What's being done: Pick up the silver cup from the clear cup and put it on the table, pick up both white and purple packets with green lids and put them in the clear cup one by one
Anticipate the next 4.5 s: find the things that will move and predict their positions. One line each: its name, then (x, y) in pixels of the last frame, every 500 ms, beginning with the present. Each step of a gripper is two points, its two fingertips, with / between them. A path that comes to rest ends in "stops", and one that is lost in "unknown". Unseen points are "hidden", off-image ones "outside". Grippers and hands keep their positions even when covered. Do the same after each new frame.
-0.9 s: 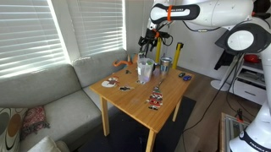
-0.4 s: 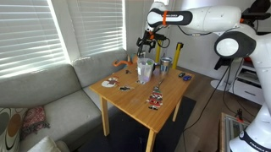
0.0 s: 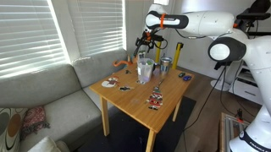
white and purple packet with green lid: (142, 59) (142, 59) (142, 59) (141, 53) (140, 47) (141, 46) (144, 52) (146, 55) stops
gripper: (148, 53)/(138, 51) (146, 53)/(139, 52) (143, 54)/(141, 54) (143, 52)/(141, 51) (141, 38)/(139, 38) (142, 38)/(140, 38) (146, 46)/(145, 46) stops

